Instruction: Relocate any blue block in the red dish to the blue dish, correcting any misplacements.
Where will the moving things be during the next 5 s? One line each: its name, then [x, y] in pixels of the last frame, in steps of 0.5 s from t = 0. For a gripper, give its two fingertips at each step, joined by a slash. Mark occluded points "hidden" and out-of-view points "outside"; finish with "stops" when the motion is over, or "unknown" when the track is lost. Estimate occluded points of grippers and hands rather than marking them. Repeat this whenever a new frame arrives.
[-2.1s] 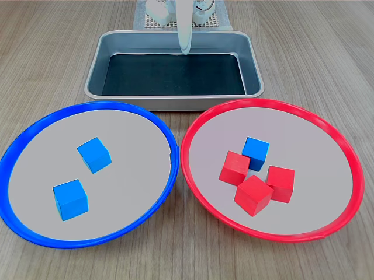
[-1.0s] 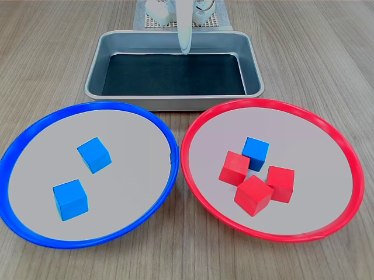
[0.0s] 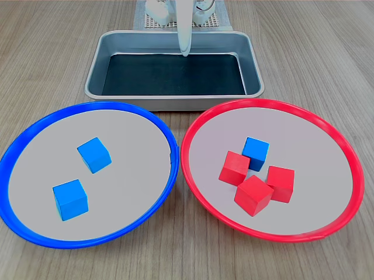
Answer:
white robot gripper: [185, 56]/[184, 51] [185, 25]/[191, 17] [200, 21]/[228, 10] [211, 58]/[247, 54] [222, 95]/[266, 98] [220, 121]/[264, 134] [225, 139]/[266, 145] [231, 148]/[273, 157] [241, 150]/[282, 162] [237, 150]/[272, 163] [233, 149]/[264, 167]

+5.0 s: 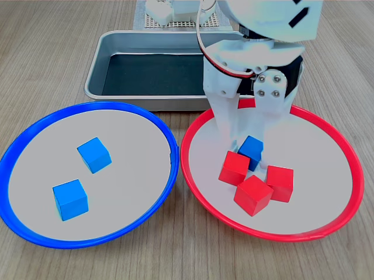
blue cube: [251, 153] [257, 145] [218, 99] [165, 74] [109, 91] [80, 118] [108, 144] [123, 154] [115, 170] [107, 186] [100, 198]
white robot gripper: [233, 149]/[264, 167] [242, 144]/[269, 162] [206, 100]/[225, 116] [157, 74]/[167, 90] [107, 91]/[105, 107] [81, 118]/[73, 136] [109, 143]/[103, 165] [131, 143]/[125, 164] [152, 107]/[148, 120] [173, 72]/[170, 75] [189, 44]/[188, 40]

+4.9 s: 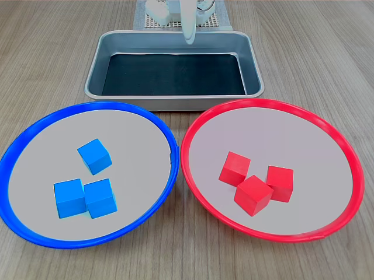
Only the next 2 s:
white robot gripper: [190, 44]/[188, 39] [188, 47]/[186, 43] [185, 50]/[185, 46] stops

